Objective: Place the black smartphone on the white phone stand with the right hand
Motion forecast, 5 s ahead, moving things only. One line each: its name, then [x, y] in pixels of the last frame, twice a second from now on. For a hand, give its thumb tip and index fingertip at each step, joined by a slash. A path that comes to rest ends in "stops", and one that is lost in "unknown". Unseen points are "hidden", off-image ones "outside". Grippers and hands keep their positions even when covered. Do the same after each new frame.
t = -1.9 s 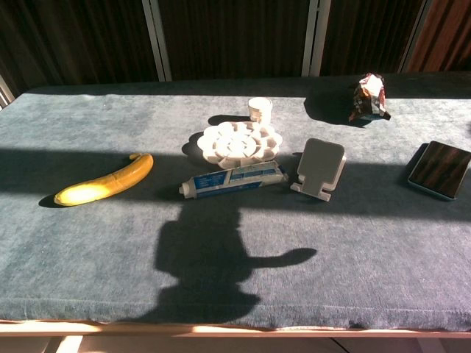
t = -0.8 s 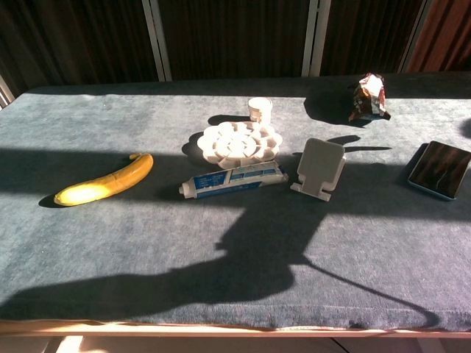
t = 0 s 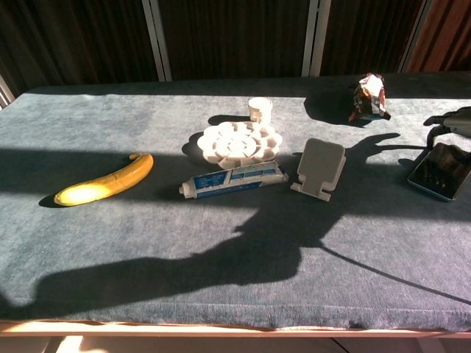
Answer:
black smartphone: [443, 171] [453, 184] [455, 187] [455, 187] [455, 187] [455, 187] [455, 189] [457, 193] [455, 176] [447, 152] [408, 128]
five-fingered robot hand: [451, 148]/[429, 148] [468, 178]/[462, 164] [470, 178]/[461, 152] [470, 188]/[452, 166] [470, 194]/[450, 172] [470, 196]/[453, 172] [470, 200]/[459, 173] [470, 205]/[466, 176] [470, 188]/[465, 155] [470, 160]/[452, 120] [441, 129]/[403, 90]

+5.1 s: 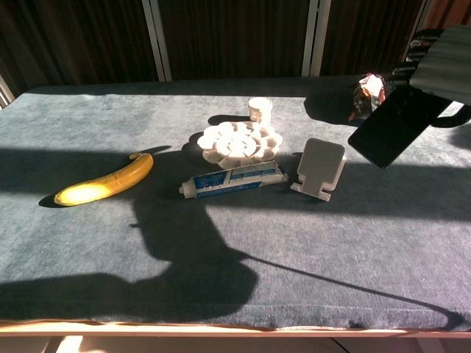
black smartphone: [398, 123] [337, 135] [330, 138] [334, 132] [338, 132] [338, 132] [334, 139] [328, 146] stops
five-fingered robot hand: [433, 123]/[392, 84] [369, 133]/[324, 101] [362, 135]/[316, 104] [367, 126]/[319, 99] [371, 124]/[322, 99] [372, 123]/[322, 101] [367, 133]/[315, 112] [359, 140]/[307, 121] [357, 142]/[306, 122] [358, 143]/[306, 122] [358, 143]/[294, 117]

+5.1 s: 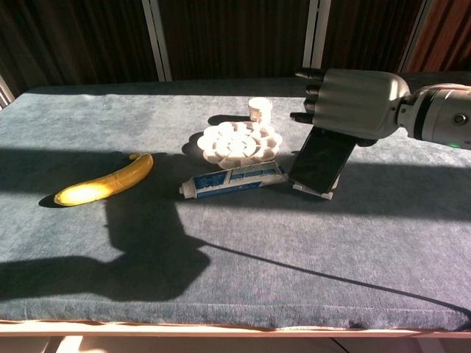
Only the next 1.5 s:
five-fingered robot hand: [358, 143]/[291, 115] [356, 141]/[280, 111] [365, 144]/[293, 96] outside

